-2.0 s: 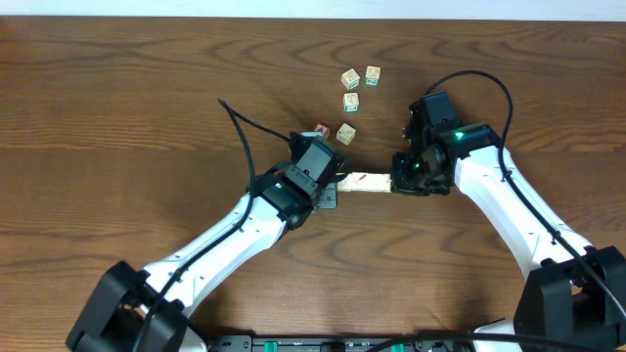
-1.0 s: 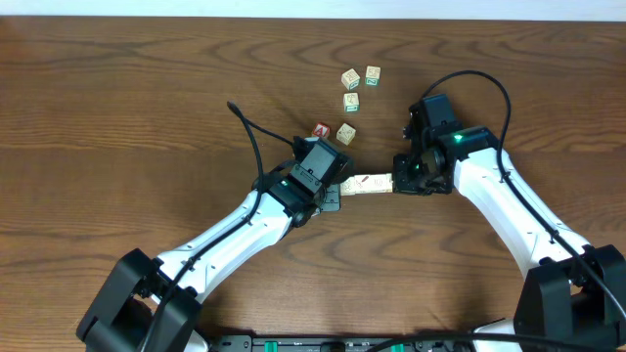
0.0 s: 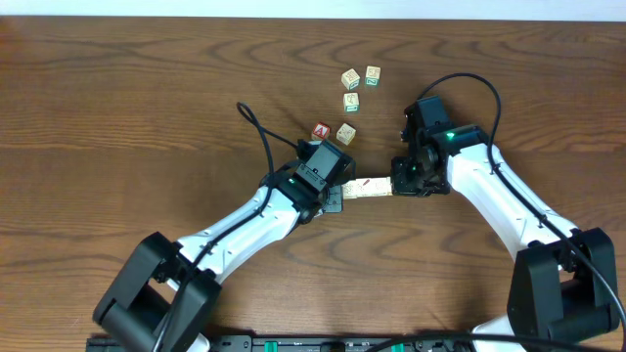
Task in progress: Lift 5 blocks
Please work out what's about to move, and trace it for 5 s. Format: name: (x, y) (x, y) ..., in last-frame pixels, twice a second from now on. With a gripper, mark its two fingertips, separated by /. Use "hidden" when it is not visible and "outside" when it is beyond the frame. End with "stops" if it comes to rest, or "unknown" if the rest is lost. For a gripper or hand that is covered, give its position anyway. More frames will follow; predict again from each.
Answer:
wooden block with green letter: (333, 190) (335, 194) (328, 203) stops
wooden block with round picture: (349, 190) (350, 194) (343, 202) stops
wooden block with red mark: (365, 188) (366, 193) (358, 201) stops
pale wooden block: (380, 187) (381, 193) (374, 200) stops
wooden block with yellow side: (396, 186) (397, 192) (388, 199) (389, 199) (390, 202) stops
robot's left gripper: (342, 185)/(343, 185) (343, 188)/(344, 188) (335, 198)/(337, 198) (336, 199)/(337, 199) (335, 205)/(339, 205) (322, 200)/(338, 200) (308, 198)/(327, 198) (288, 168)/(311, 171) (263, 132)/(297, 135) (236, 96)/(275, 103) (137, 98)/(191, 97)
robot's right gripper: (400, 187)/(400, 187) (400, 194)/(400, 194) (392, 202)/(392, 202) (395, 202)/(395, 202) (400, 208)/(400, 208) (402, 208)/(405, 207) (414, 209)/(422, 208) (399, 151)/(423, 149) (389, 107)/(434, 103) (398, 78)/(446, 69) (453, 76)/(513, 67)

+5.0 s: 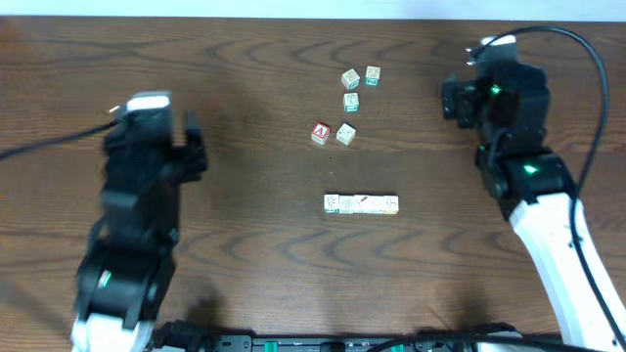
robot's left gripper: (137, 98)/(191, 97) (82, 188)/(140, 177) (72, 253)/(125, 238) (78, 269)/(126, 253) (76, 270)/(128, 252) (79, 272)/(132, 254) (79, 273)/(132, 255) (91, 211)/(139, 194) (115, 204)/(158, 185) (123, 208)/(165, 189) (122, 208)/(166, 189)
robot's right gripper: (453, 76)/(513, 67) (480, 128)/(548, 124) (487, 192)/(552, 198) (497, 230)/(556, 243) (477, 237)/(528, 254) (460, 249)/(508, 264) (459, 254)/(508, 269) stops

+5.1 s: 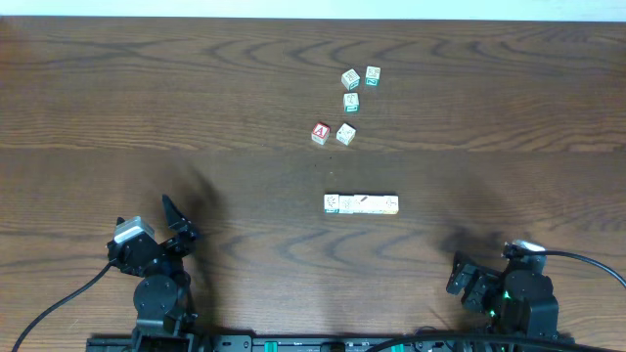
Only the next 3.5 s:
robot's right gripper: (458, 254)/(506, 269) (462, 241)/(510, 256) (462, 196)/(514, 199) (454, 203)/(506, 204) stops

